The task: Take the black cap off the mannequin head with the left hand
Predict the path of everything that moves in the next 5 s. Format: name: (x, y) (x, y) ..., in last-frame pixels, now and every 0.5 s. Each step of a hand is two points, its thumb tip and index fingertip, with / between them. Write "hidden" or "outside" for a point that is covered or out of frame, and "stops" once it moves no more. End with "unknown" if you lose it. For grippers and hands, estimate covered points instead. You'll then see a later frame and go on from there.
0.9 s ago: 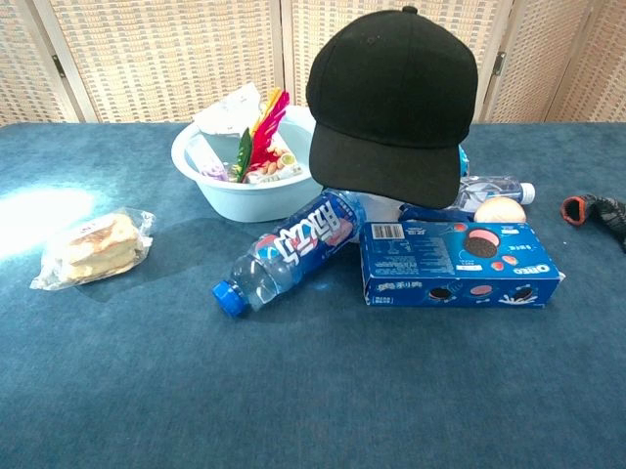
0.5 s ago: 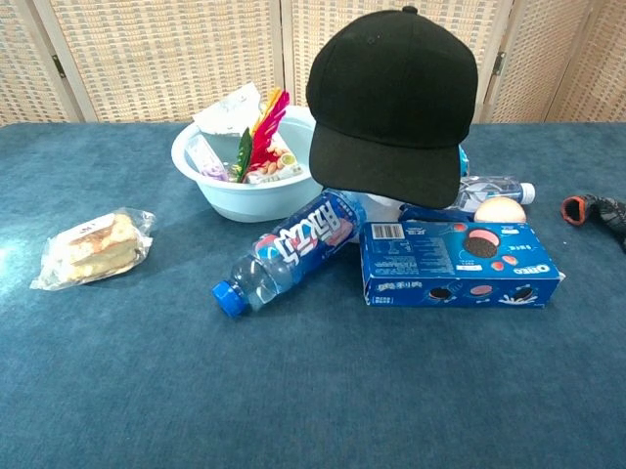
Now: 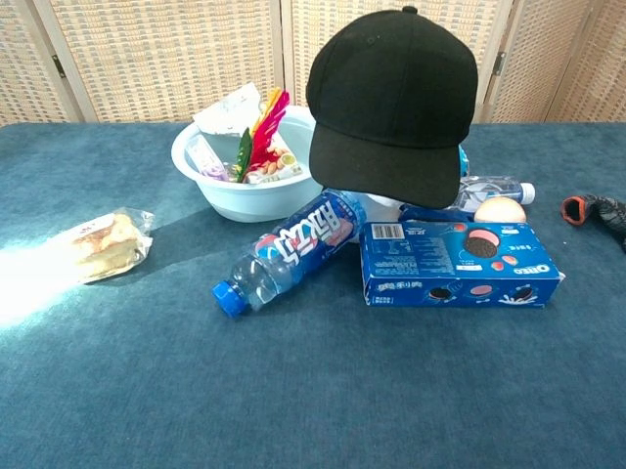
black baseball cap: (391, 108) (391, 108) (391, 108) (391, 108) (391, 108) (391, 108) (391, 107) (390, 98) (386, 70) (377, 48) (349, 26)
left robot hand: outside (135, 260)/(189, 184) (207, 247)/(254, 177) (286, 230)/(324, 167) (331, 216)/(361, 164) (357, 208)/(380, 163) (376, 195)/(390, 162) (384, 167)/(394, 147) (383, 118)/(389, 105) outside outside

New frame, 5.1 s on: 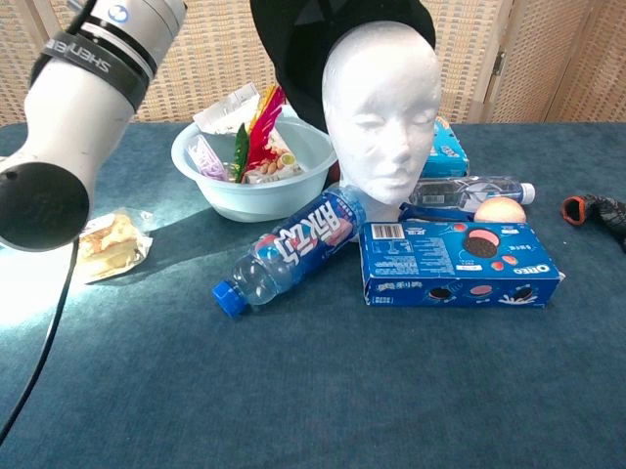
black baseball cap: (337, 21) (260, 10) (180, 4) (97, 14) (41, 67) (35, 117) (50, 151) (54, 171) (50, 185) (47, 190) (47, 191)
colourful feather shuttlecock: (253, 141) (233, 143) (224, 140) (229, 140) stops
left robot hand: outside outside outside outside outside outside (32, 160)/(36, 149) (25, 189)/(27, 178) (6, 235)/(35, 183) outside outside

